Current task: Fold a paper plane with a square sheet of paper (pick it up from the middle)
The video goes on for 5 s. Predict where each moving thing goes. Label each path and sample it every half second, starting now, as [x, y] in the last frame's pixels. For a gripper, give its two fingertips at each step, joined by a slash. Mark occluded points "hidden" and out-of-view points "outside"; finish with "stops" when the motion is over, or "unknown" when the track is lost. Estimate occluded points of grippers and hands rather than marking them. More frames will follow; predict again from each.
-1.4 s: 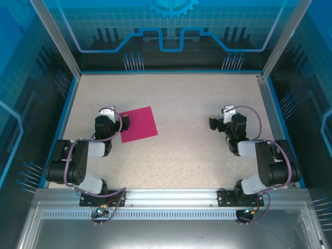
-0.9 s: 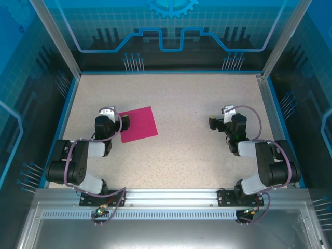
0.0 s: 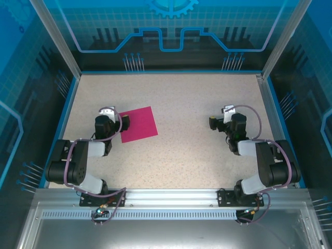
pink square paper sheet: [137, 125] [137, 125] [137, 125] [137, 125] [155, 135] [171, 143] [171, 143] [171, 143] [170, 142] [168, 141] [162, 135]
robot's left gripper: [108, 117]/[125, 116] [103, 106]/[120, 101] [104, 119]/[119, 111] [104, 124]/[119, 115] [104, 125]/[120, 116] [106, 126]/[120, 116] [109, 130]/[122, 119] [109, 130]/[123, 119] [110, 131]/[123, 120] [114, 133]/[126, 123] [139, 132]/[145, 128]
robot's right gripper: [213, 117]/[230, 114] [211, 98]/[230, 98] [154, 125]/[171, 117] [143, 131]/[158, 123] [166, 141]/[180, 130] [179, 145]/[195, 136] [164, 143]/[179, 135] [165, 147]/[178, 139] [166, 145]/[178, 139] [165, 143]/[169, 142] [163, 134]/[166, 135]

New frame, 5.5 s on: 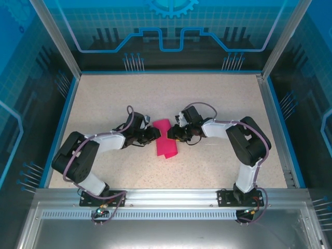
pink square paper sheet: [165, 138] [167, 139] [167, 139] [167, 139] [167, 139] [171, 136] [175, 135] stops
robot's left gripper: [158, 137]/[161, 135] [161, 136]/[163, 135] [162, 133]/[165, 131] [157, 133]/[161, 130] [156, 139]/[160, 137] [164, 134]/[164, 134] [165, 135]/[166, 135] [171, 132]/[171, 132] [176, 131]/[177, 131] [175, 133]/[176, 133] [170, 137]/[170, 137]
robot's right gripper: [167, 137]/[171, 139] [170, 138]/[177, 139] [173, 141]/[179, 142] [171, 145]/[178, 145] [170, 144]/[177, 145] [173, 143]/[179, 144] [180, 137]/[187, 139] [188, 138]/[193, 139] [183, 137]/[188, 138] [187, 135]/[194, 137] [179, 134]/[186, 135]

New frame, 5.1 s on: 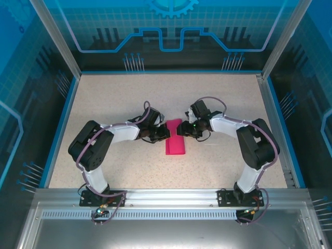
robot's left gripper: [169, 137]/[170, 137] [168, 137]/[168, 137] [165, 137]/[167, 137] [160, 133]/[165, 131] [158, 134]/[162, 133] [165, 134]/[166, 133] [167, 137]/[167, 137] stops
robot's right gripper: [178, 134]/[185, 135] [176, 136]/[183, 137] [176, 138]/[183, 138] [177, 138]/[183, 138] [177, 138]/[183, 139] [177, 139]/[183, 139] [177, 139]/[184, 139] [177, 139]/[184, 139] [177, 139]/[184, 139] [177, 138]/[185, 139] [172, 134]/[174, 134]

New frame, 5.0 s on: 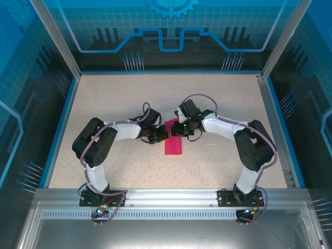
robot's right gripper: [172, 134]/[174, 134] [175, 137]/[176, 138] [179, 139]/[180, 139] [178, 143]/[179, 143] [177, 147]/[179, 147] [179, 153]/[181, 153] [177, 145]/[179, 145] [176, 133]/[178, 134] [175, 128]/[176, 129] [175, 127]/[176, 127] [176, 123]/[178, 123]

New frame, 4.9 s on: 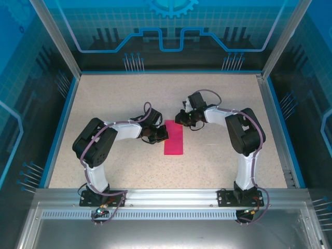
robot's left gripper: [166, 139]/[167, 139] [166, 139]/[167, 139] [166, 139]/[167, 139] [166, 140]/[166, 140] [175, 131]/[175, 131] [179, 133]/[180, 133] stops
robot's right gripper: [175, 122]/[177, 123] [177, 120]/[179, 121] [177, 137]/[178, 138] [178, 143]/[179, 143] [178, 143]/[179, 143] [178, 143]/[179, 143] [178, 143]/[179, 143] [178, 140]/[179, 141] [179, 143]/[180, 143] [185, 154]/[186, 154] [177, 139]/[179, 139]

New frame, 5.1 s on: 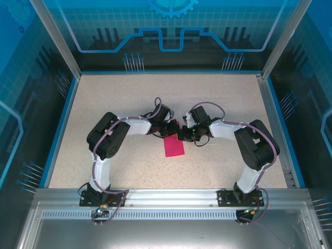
robot's left gripper: [178, 132]/[179, 132] [178, 132]/[178, 132] [178, 132]/[178, 132] [178, 132]/[178, 132] [178, 133]/[179, 133] [182, 133]/[182, 133] [180, 135]/[181, 135] [180, 130]/[180, 130] [178, 128]/[178, 128] [175, 124]/[175, 124] [172, 117]/[173, 116]
robot's right gripper: [178, 139]/[179, 139] [178, 138]/[179, 138] [180, 145]/[181, 145] [184, 152]/[186, 152] [180, 145]/[181, 146] [181, 146]/[182, 146] stops

